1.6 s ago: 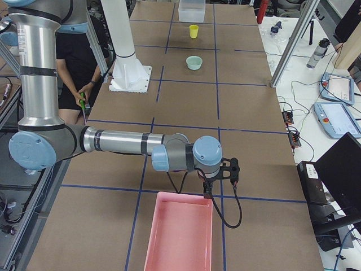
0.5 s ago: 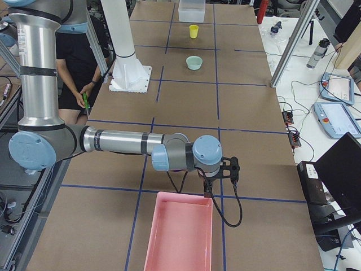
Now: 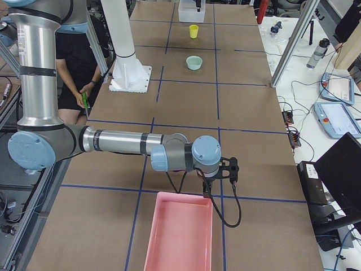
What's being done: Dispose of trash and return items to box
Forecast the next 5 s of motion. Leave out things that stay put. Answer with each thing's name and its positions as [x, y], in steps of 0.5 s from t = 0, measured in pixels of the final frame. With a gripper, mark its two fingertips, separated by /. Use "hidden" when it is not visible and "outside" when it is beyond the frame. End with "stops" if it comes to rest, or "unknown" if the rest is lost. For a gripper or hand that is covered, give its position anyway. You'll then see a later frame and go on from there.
yellow cup: [193, 32] [193, 32] [193, 32] [193, 32] [193, 31] [193, 31] [193, 28] [194, 24] [194, 21] hidden hidden
robot's left gripper: [199, 10]/[198, 14] [196, 17]/[196, 20] [194, 23]/[193, 27] [193, 26]/[192, 30] [194, 28]/[193, 31] [194, 32]/[194, 32] [192, 28]/[192, 28] [193, 24]/[193, 24] [197, 19]/[197, 19] [203, 10]/[203, 10] outside
robot's right gripper: [209, 171]/[208, 192] [209, 171]/[208, 192] [210, 171]/[209, 192] [209, 171]/[209, 192] [209, 171]/[209, 192] [210, 170]/[209, 191] [211, 165]/[211, 186] [205, 153]/[205, 171] [194, 149]/[194, 166] [184, 147]/[186, 162] [181, 150]/[182, 164]

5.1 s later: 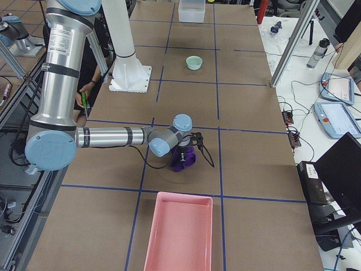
purple cloth: [183, 159] [186, 147] [189, 136] [192, 125] [197, 127] [200, 131] [201, 139] [201, 159] [194, 198] [191, 216] [188, 234]
robot's left gripper: outside outside outside outside [195, 6]/[195, 6] [193, 10]/[193, 10] [196, 9]/[194, 11] outside/[200, 0] outside outside/[212, 3] [213, 9]/[212, 13]
robot's right gripper: [181, 153]/[182, 163] [182, 153]/[182, 155] [186, 139]/[186, 140] [190, 122]/[190, 123] [195, 121]/[195, 123] [197, 126]/[197, 128] [197, 134]/[197, 136] [197, 152]/[198, 154] [189, 199]/[190, 201] [181, 235]/[182, 240] [181, 217]/[184, 238]

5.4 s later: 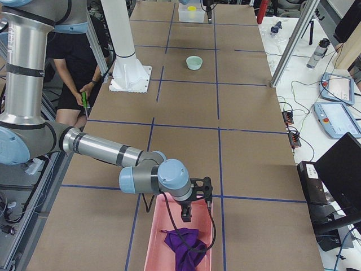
pale green bowl: [194, 63] [194, 63] [194, 62] [194, 61] [193, 59] [196, 52] [204, 39] [212, 26] [214, 16] [213, 7] [213, 1]
robot's left gripper: [209, 23]/[209, 27] [200, 42]/[202, 47] [194, 54]/[196, 59] [191, 58]/[192, 63] [191, 62]/[191, 62] [195, 51]/[195, 51] [205, 37]/[205, 37] [212, 24]/[212, 25] [216, 12]/[216, 12] [216, 3]/[216, 3] outside
robot's right gripper: [189, 193]/[189, 215] [195, 169]/[194, 188] [199, 160]/[198, 179] [201, 157]/[201, 176] [202, 157]/[202, 176] [200, 159]/[200, 178] [197, 169]/[196, 189] [195, 177]/[195, 198] [195, 169]/[195, 189] [190, 162]/[189, 182] [189, 163]/[189, 183]

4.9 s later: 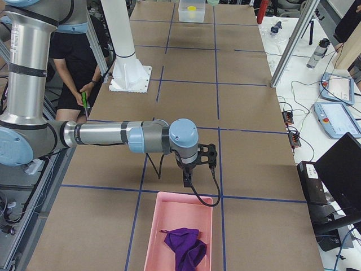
pale green bowl: [213, 1] hidden hidden hidden [194, 7] stops

